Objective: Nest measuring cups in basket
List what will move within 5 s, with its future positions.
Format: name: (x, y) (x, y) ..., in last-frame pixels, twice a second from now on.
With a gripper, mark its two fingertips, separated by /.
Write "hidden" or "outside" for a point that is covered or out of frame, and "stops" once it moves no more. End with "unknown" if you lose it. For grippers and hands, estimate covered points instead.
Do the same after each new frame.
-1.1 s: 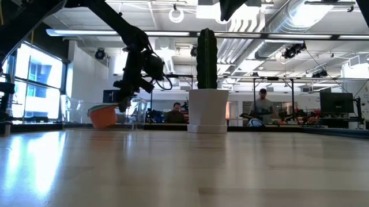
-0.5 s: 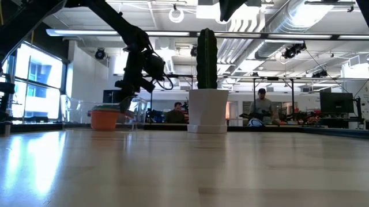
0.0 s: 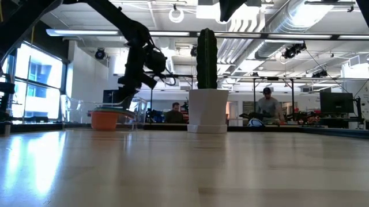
robot's left gripper: (127, 108)/(125, 109) (134, 74)/(135, 71) (141, 34)/(142, 26) (109, 32)/(109, 20) (95, 46)/(94, 33) (93, 72)/(92, 61) (94, 73)/(91, 65) (94, 71)/(91, 62) (94, 67)/(91, 60) (90, 57)/(79, 47) (96, 51)/(87, 43)
robot's right gripper: (222, 21)/(225, 21) (227, 14)/(230, 14) (264, 24)/(267, 25) (259, 26)/(260, 29) (263, 37)/(263, 41) (274, 36)/(273, 41) (281, 26)/(279, 31) (281, 53)/(280, 57) (284, 61)/(283, 65) stops

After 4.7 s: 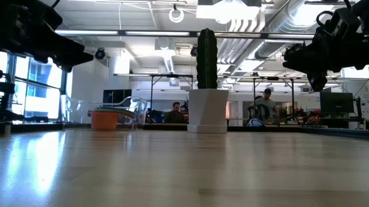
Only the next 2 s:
robot's left gripper: (92, 59)/(83, 51) (96, 51)/(87, 43) (95, 55)/(86, 44) stops

